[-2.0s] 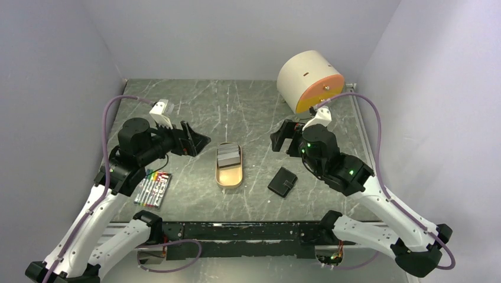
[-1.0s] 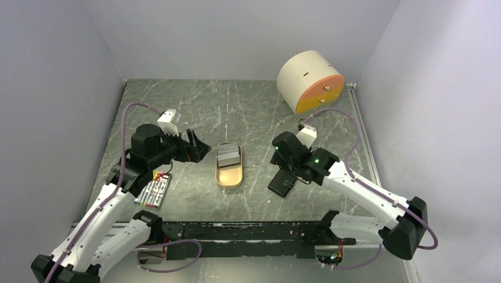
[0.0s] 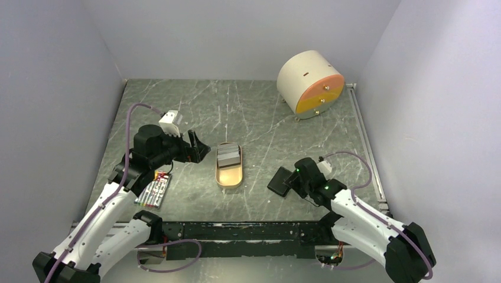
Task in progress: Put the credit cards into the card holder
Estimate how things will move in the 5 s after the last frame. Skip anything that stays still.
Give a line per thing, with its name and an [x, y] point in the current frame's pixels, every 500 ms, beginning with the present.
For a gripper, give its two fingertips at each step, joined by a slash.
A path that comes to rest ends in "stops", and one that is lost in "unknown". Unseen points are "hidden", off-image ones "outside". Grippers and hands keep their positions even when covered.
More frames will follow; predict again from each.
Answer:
black card holder wallet: [283, 182] [279, 180] [272, 163] [260, 155] [253, 153] [252, 152] [249, 146] [243, 137] [243, 149] [243, 152] [243, 153]
robot's left gripper: [190, 145]/[209, 147] [191, 145]/[209, 147] [199, 133]/[211, 140] [230, 144]/[233, 159] [251, 150]/[248, 169] [253, 153]/[251, 161] [250, 149]/[250, 151] [241, 135]/[242, 137] [242, 146]/[242, 147] [241, 150]/[241, 150] [240, 150]/[241, 150]
robot's right gripper: [286, 178]/[293, 186] [286, 179]/[291, 183] [282, 162]/[283, 162] [270, 156]/[270, 157] [264, 156]/[264, 156] [264, 155]/[264, 155] [263, 150]/[267, 159] [271, 138]/[280, 139] [250, 153]/[257, 143] [240, 159]/[247, 147] [248, 150]/[248, 150]

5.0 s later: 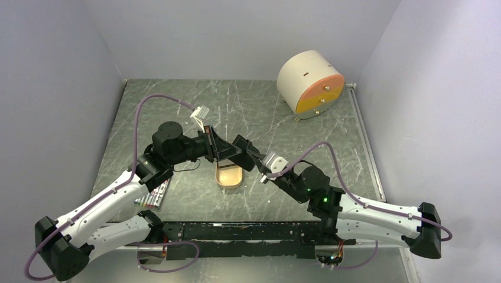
black card holder wallet: [243, 153] [243, 157] [243, 163] [245, 183] [247, 200] [245, 201] [242, 202] stops
robot's left gripper: [240, 150]/[241, 150] [239, 154]/[240, 154] [239, 160]/[241, 162] [234, 176]/[241, 179] [223, 164]/[234, 168] [218, 163]/[233, 168] [217, 166]/[231, 170] [216, 166]/[229, 169] [216, 168]/[229, 171] [222, 172]/[232, 176] [234, 181]/[250, 192]
robot's right gripper: [249, 150]/[249, 150] [257, 147]/[257, 147] [252, 157]/[252, 157] [251, 194]/[251, 194] [248, 200]/[258, 195] [248, 206]/[258, 199] [240, 204]/[249, 198] [245, 207]/[256, 201] [238, 200]/[243, 197] [236, 187]/[244, 186] [266, 161]/[284, 168]

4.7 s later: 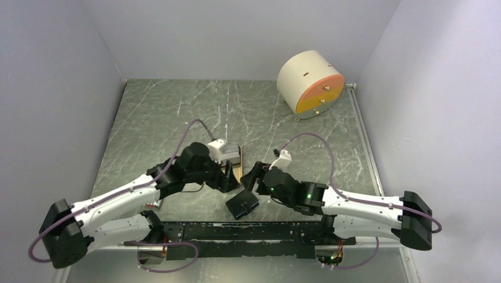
black card holder wallet: [242, 204] [243, 204] [245, 204] [245, 202] [240, 199] [239, 200] [243, 202] [241, 201] [246, 179] [256, 155] [256, 151]
robot's left gripper: [227, 178]/[239, 185] [239, 187]/[254, 200] [238, 195]/[252, 211] [246, 198]/[248, 201] [234, 183]/[238, 184] [235, 190]/[237, 191] [241, 188]/[243, 188] [242, 187]/[244, 189] [221, 156]/[227, 159] [225, 165]/[230, 166] [234, 159]/[233, 162]
robot's right gripper: [242, 178]/[257, 179] [280, 156]/[298, 166] [286, 156]/[303, 166] [280, 166]/[295, 174] [266, 179]/[277, 184] [252, 192]/[263, 189] [245, 192]/[248, 171] [239, 197]/[239, 197] [250, 170]/[250, 170] [266, 152]/[266, 152] [265, 148]/[264, 148]

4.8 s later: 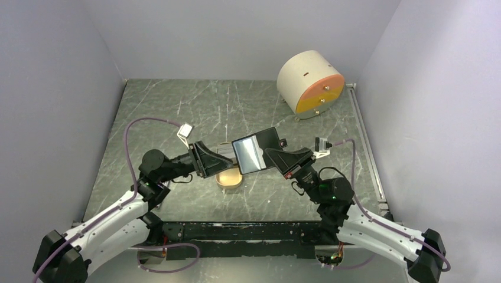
black card holder wallet: [257, 151] [253, 152] [250, 157] [249, 166] [245, 181] [244, 188] [244, 189] [244, 192] [242, 197] stops
robot's left gripper: [232, 161]/[232, 163] [235, 158]/[232, 160] [230, 160]/[230, 160] [231, 166]/[231, 166] [231, 184]/[231, 184] [231, 188]/[231, 188] [231, 188]/[231, 188] [231, 190]/[231, 190] [228, 196]/[228, 196] [225, 201]/[225, 200] [225, 200]/[226, 200]
robot's right gripper: [266, 148]/[266, 148] [262, 149]/[262, 149] [263, 149]/[263, 149] [265, 157]/[272, 160] [249, 174]/[259, 175] [230, 192]/[243, 189] [232, 195]/[244, 193] [238, 196]/[250, 193] [250, 196]/[264, 195] [251, 193]/[265, 193] [232, 195]/[239, 194]

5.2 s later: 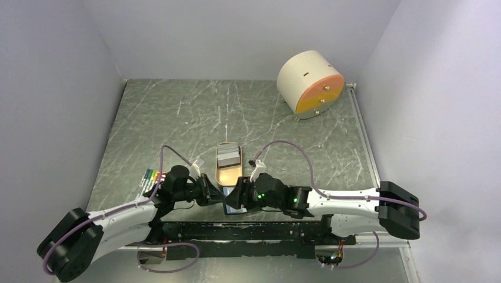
robot's left gripper: [227, 199]/[227, 198] [229, 195]/[229, 194] [228, 197]/[229, 197] [225, 202]/[226, 200] [221, 187]/[224, 185] [223, 196]/[226, 194] [224, 193]/[227, 192] [225, 192]/[228, 190] [220, 192]/[226, 189] [210, 178]/[215, 173] [209, 183]/[214, 178]
robot's right gripper: [224, 201]/[232, 199] [219, 201]/[229, 200] [235, 200]/[246, 200] [243, 203]/[249, 202] [241, 203]/[245, 202] [243, 197]/[246, 197] [244, 199]/[247, 199] [232, 193]/[238, 190] [232, 180]/[241, 174] [227, 167]/[235, 153] [229, 170]/[231, 153]

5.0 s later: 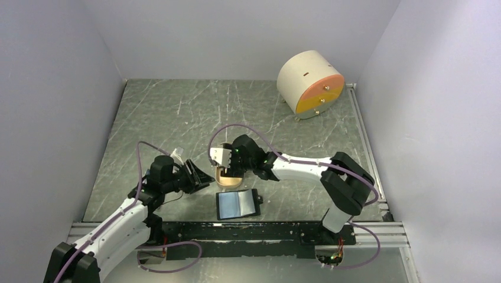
tan oval tray with cards: [229, 166] [229, 166] [229, 166] [229, 165] [229, 164] [229, 164] [229, 164] [228, 162] [228, 160] [229, 156] [229, 155]
robot's right gripper: [229, 169]/[231, 153] [226, 163]/[226, 149] [226, 165]/[225, 150] [226, 162]/[225, 149] [226, 160]/[226, 150] [226, 162]/[225, 148] [225, 162]/[224, 147] [224, 157]/[223, 148] stops

